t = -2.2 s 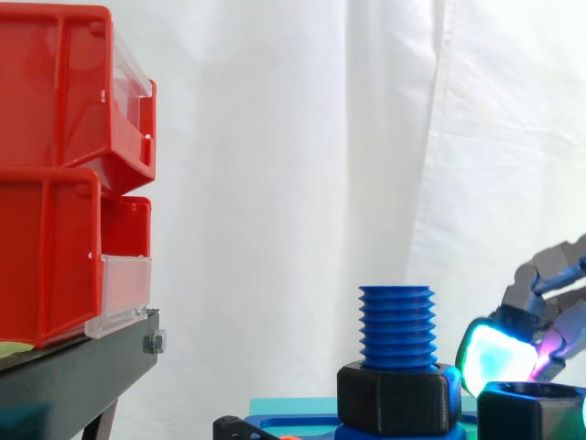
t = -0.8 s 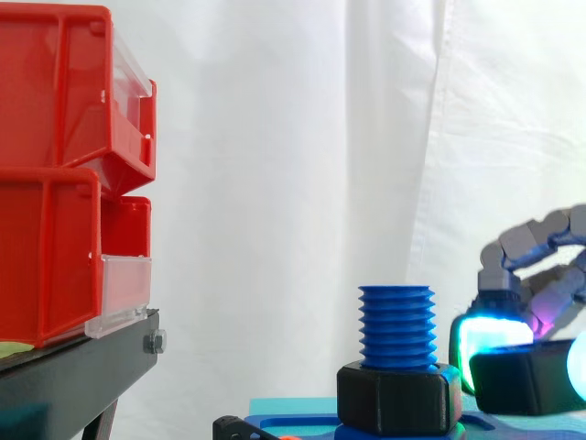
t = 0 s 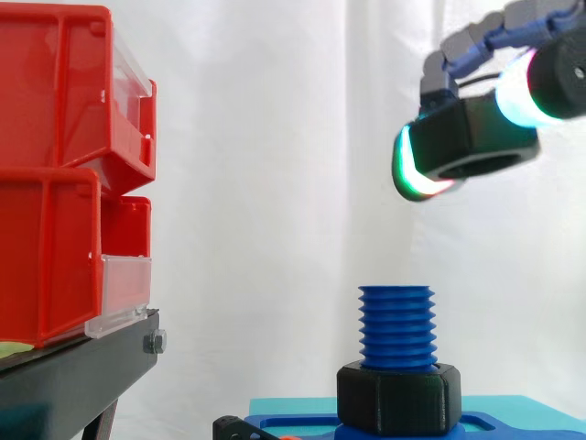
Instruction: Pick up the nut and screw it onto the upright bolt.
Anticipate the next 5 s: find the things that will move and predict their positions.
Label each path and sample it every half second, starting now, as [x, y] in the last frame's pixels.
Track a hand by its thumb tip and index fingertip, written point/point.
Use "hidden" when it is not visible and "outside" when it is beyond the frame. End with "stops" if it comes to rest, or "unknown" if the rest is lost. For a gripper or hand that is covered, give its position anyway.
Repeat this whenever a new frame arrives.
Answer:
black hex nut: [473, 137] [372, 149] [371, 200] [367, 197] [366, 206] [365, 231] [368, 259] [380, 276] [378, 265] [380, 252] [386, 253]
robot hand with glowing fingertips: [504, 97]/[423, 189] [394, 115]/[333, 199] [394, 178]/[330, 236] [392, 172]/[323, 234] [393, 181]/[321, 241] [395, 210]/[316, 263] [400, 238]/[313, 287] [411, 253]/[319, 300] [409, 241]/[315, 291] [412, 224]/[314, 279] [420, 225]/[320, 281]

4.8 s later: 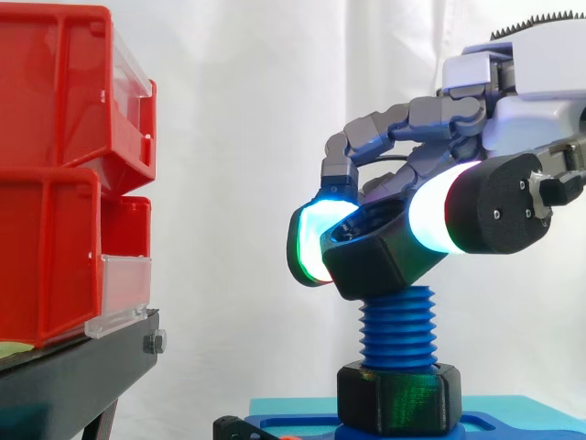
black hex nut: [385, 246] [389, 264] [392, 272] [393, 273] [394, 275] [394, 286] stops
robot hand with glowing fingertips: [416, 215]/[316, 274] [427, 238]/[325, 292] [427, 249]/[336, 315] [429, 253]/[336, 317] [430, 257]/[336, 320] [433, 281]/[335, 338] [432, 285]/[332, 338] [434, 282]/[329, 338] [439, 277]/[311, 329] [439, 262]/[295, 315] [401, 94]/[277, 256]

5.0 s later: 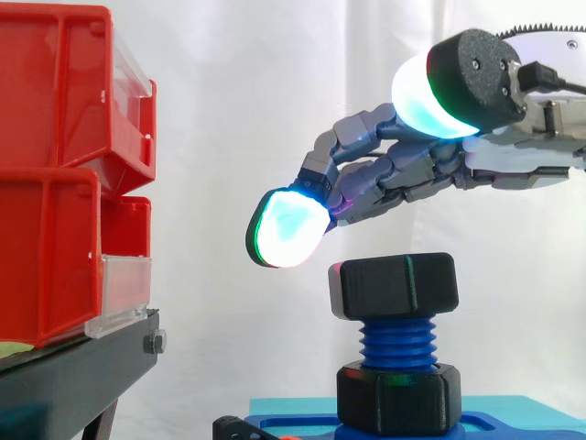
robot hand with glowing fingertips: [401, 94]/[277, 256] [402, 59]/[287, 254] [414, 81]/[295, 271] [421, 114]/[301, 281] [423, 144]/[317, 288] [421, 169]/[350, 297] [425, 163]/[392, 288] [410, 71]/[307, 225] [429, 55]/[302, 232] [448, 38]/[298, 239] [461, 39]/[297, 247]

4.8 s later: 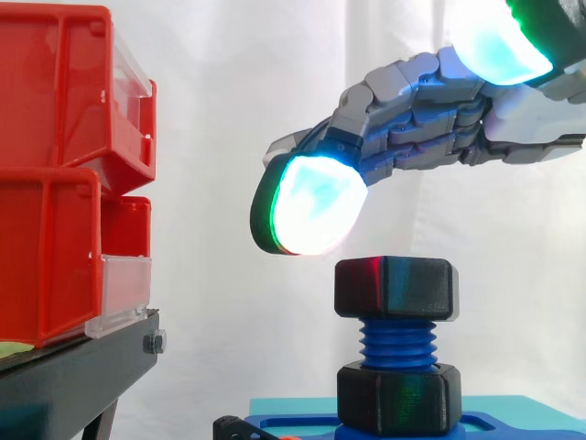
black hex nut: [396, 288] [399, 289] [402, 290] [403, 292] [399, 297] [396, 299] stops
robot hand with glowing fingertips: [460, 27]/[295, 243] [462, 56]/[299, 253] [465, 84]/[303, 263] [467, 112]/[319, 272] [469, 142]/[377, 277] [465, 119]/[378, 257] [448, 78]/[329, 231] [405, 103]/[260, 247] [425, 137]/[299, 295] [428, 153]/[345, 292] [431, 169]/[391, 289]

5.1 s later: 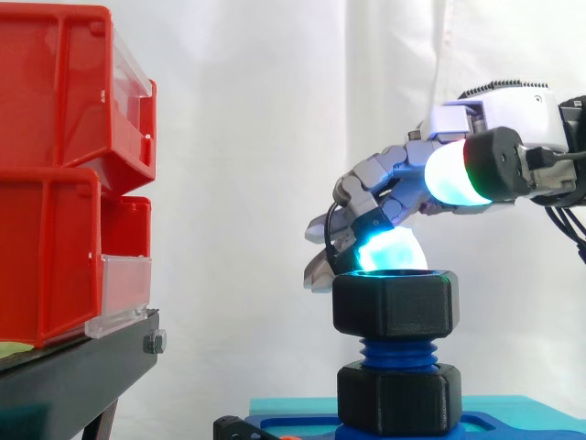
robot hand with glowing fingertips: [431, 172]/[400, 289] [420, 104]/[323, 232] [418, 73]/[279, 212] [424, 91]/[295, 240] [426, 111]/[322, 263] [427, 133]/[340, 277] [428, 145]/[377, 275] [427, 143]/[364, 269] [422, 133]/[312, 262] [418, 122]/[260, 256] [419, 145]/[281, 281]

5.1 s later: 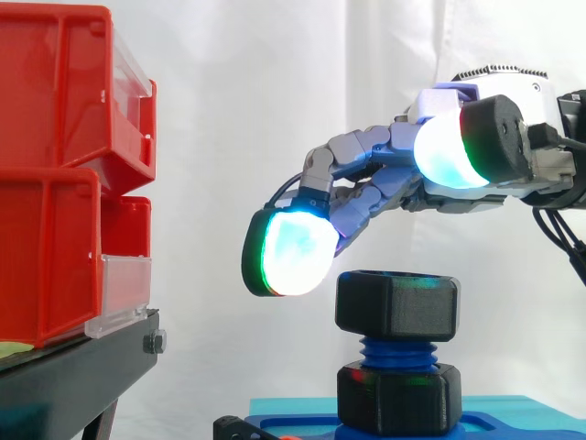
robot hand with glowing fingertips: [420, 149]/[287, 285] [426, 167]/[338, 302] [425, 177]/[360, 299] [419, 151]/[331, 272] [417, 116]/[287, 244] [428, 126]/[282, 266] [436, 143]/[312, 288] [436, 150]/[331, 289] [439, 182]/[385, 294] [441, 171]/[393, 284] [431, 119]/[314, 239]

